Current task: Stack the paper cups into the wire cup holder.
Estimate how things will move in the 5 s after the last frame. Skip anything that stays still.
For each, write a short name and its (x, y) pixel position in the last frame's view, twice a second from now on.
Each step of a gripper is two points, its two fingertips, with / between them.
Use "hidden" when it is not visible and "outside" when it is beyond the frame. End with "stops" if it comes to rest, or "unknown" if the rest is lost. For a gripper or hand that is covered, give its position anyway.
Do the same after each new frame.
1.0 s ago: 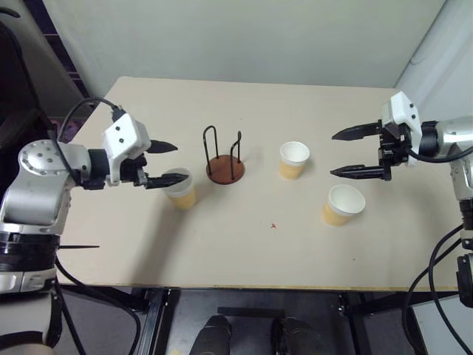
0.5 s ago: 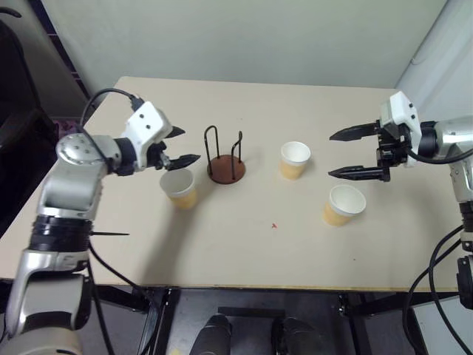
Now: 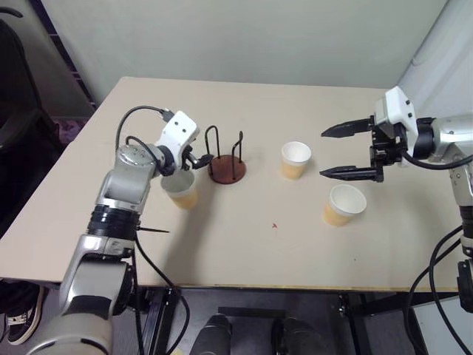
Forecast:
wire cup holder with wooden base: (225, 159) (223, 158) (249, 155) (282, 216) (280, 227) (278, 227) (277, 227) (275, 227) (272, 228) (271, 227) (268, 226)
yellow and white paper cup: (344, 205) (344, 205) (347, 206) (345, 204) (348, 205) (346, 205) (344, 204) (338, 200) (305, 165) (271, 219) (271, 220)
yellow and white paper cup: (296, 160) (296, 160) (297, 160) (296, 160) (298, 161) (296, 161) (294, 160) (292, 160) (290, 160) (288, 159) (285, 158)
left gripper: (192, 138)/(214, 156) (206, 142)/(215, 145) (239, 136)/(241, 139) (278, 191)/(280, 195) (276, 195)/(279, 216) (241, 188)/(246, 220) (207, 182)/(213, 224) (181, 183)/(190, 223) (178, 183)/(188, 221) (179, 183)/(189, 221) (200, 143)/(217, 178)
right gripper: (321, 135)/(319, 173) (322, 133)/(319, 171) (321, 147)/(324, 187) (320, 185)/(328, 225) (321, 181)/(327, 221) (328, 192)/(331, 221) (336, 203)/(335, 222) (341, 201)/(336, 209) (326, 163)/(313, 178) (289, 197)/(296, 220) (289, 130)/(283, 160)

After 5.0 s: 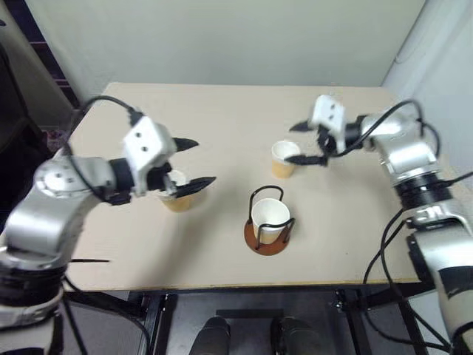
wire cup holder with wooden base: (268, 226) (269, 229) (267, 227) (263, 227) (261, 226) (260, 226) (258, 226) (256, 226) (258, 226) (258, 225) (265, 227)
yellow and white paper cup: (271, 220) (272, 225) (269, 222) (265, 222) (263, 221) (262, 222) (259, 223) (258, 223) (259, 222) (260, 221) (266, 223)
yellow and white paper cup: (285, 158) (286, 158) (290, 155) (291, 168) (271, 200) (262, 216) (260, 217) (258, 217) (260, 216) (260, 216) (267, 218)
yellow and white paper cup: (173, 191) (171, 194) (171, 192) (167, 193) (165, 194) (162, 194) (156, 195) (156, 193) (182, 183) (255, 181) (267, 207)
left gripper: (200, 143)/(217, 178) (225, 150)/(242, 179) (217, 162)/(232, 193) (210, 176)/(219, 213) (209, 184)/(217, 221) (189, 184)/(196, 219) (145, 181)/(154, 213) (158, 193)/(161, 209) (183, 191)/(185, 196) (244, 185)/(247, 199) (257, 194)/(246, 220)
right gripper: (289, 130)/(283, 160) (278, 154)/(275, 170) (290, 156)/(285, 166) (299, 166)/(296, 183) (278, 189)/(286, 213) (256, 176)/(266, 214) (229, 129)/(227, 170) (238, 130)/(234, 171) (267, 130)/(266, 172) (332, 149)/(334, 189) (334, 151)/(333, 190)

